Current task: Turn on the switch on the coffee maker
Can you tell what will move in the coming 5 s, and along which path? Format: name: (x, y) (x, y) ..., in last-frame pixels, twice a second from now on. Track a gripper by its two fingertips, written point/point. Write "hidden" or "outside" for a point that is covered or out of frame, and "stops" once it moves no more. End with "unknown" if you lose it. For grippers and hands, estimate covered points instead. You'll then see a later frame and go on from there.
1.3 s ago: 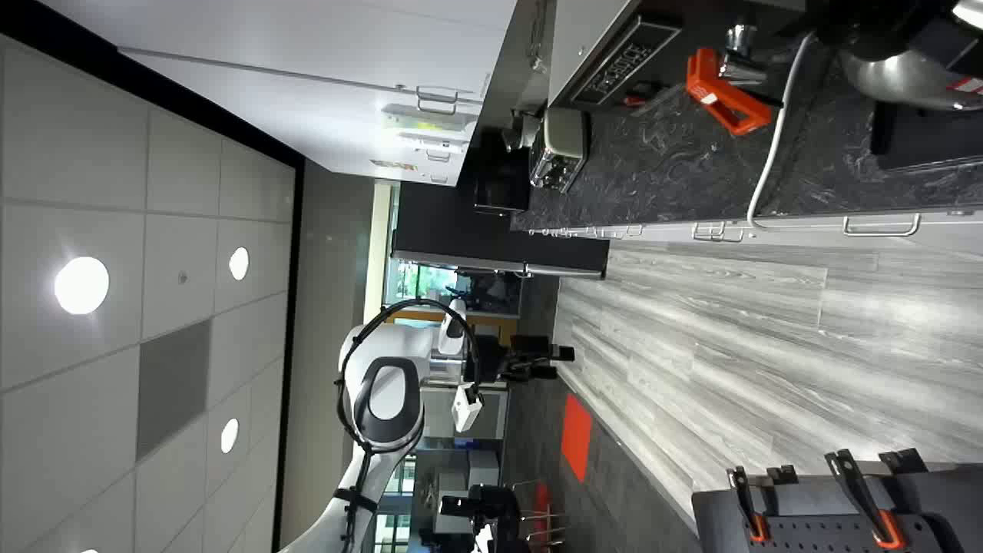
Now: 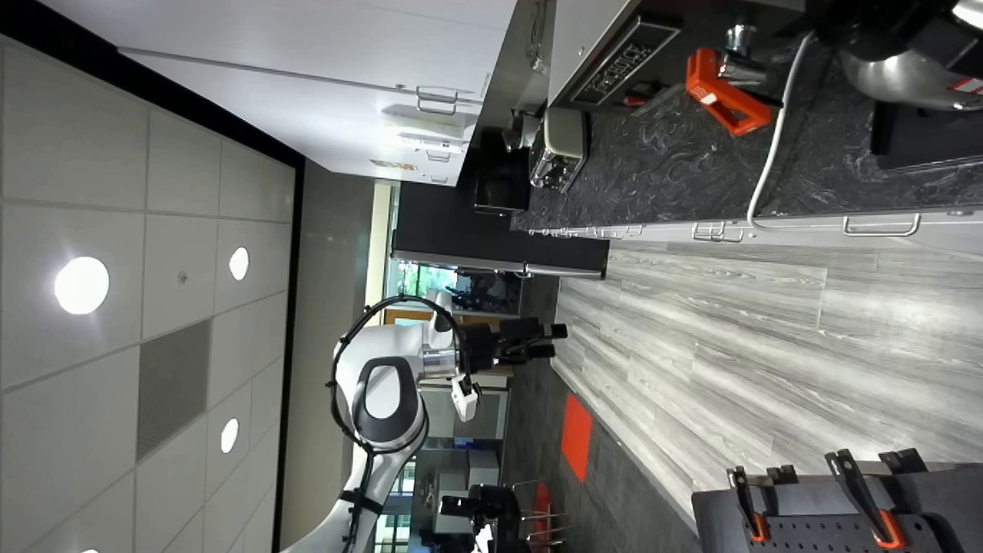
gripper: (565, 330)/(554, 350) (557, 283)/(548, 300) (566, 252)/(555, 263) (573, 248)/(562, 258) (568, 242)/(563, 249) (573, 226)/(572, 226) (595, 216)/(595, 216) (598, 204)/(598, 204) (606, 171)/(605, 171) (620, 148)/(620, 148) (632, 127)/(631, 128)

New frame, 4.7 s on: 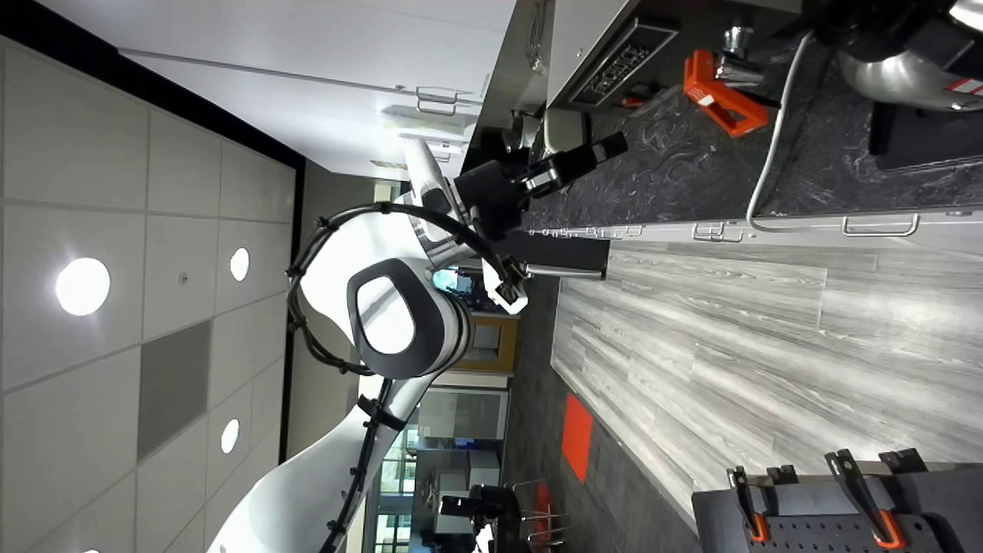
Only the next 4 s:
gripper: (624, 140)/(624, 140) (633, 124)/(633, 124) (637, 114)/(637, 114) (637, 113)/(636, 113) (634, 109)/(633, 109) (628, 111)/(628, 111) (580, 157)/(579, 157) (571, 201)/(571, 201) (577, 208)/(567, 209)

